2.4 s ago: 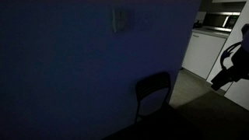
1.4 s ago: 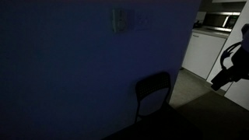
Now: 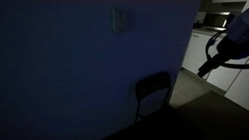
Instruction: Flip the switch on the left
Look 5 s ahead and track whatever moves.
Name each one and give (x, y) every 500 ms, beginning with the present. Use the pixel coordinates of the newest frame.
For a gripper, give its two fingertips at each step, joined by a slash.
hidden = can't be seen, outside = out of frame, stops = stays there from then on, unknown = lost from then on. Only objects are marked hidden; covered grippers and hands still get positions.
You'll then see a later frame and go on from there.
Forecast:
black robot gripper: (201, 77)/(198, 74) (194, 69)/(191, 66) (187, 61)/(184, 58) (179, 55)/(177, 52) (169, 57)/(170, 54) (160, 58)/(162, 55) (154, 61)/(157, 55) (153, 65)/(153, 52) (156, 64)/(152, 47) (160, 47)/(155, 29) (158, 40)/(153, 22)

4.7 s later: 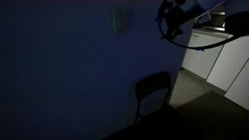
black robot gripper: (161, 39)/(155, 20) (156, 40)/(151, 23) (151, 41)/(147, 24) (146, 42)/(142, 25) (144, 37)/(140, 21) (144, 36)/(140, 21) (142, 44)/(138, 30) (141, 41)/(138, 27) (142, 41)/(138, 27) (142, 40)/(138, 26) (144, 35)/(139, 21)

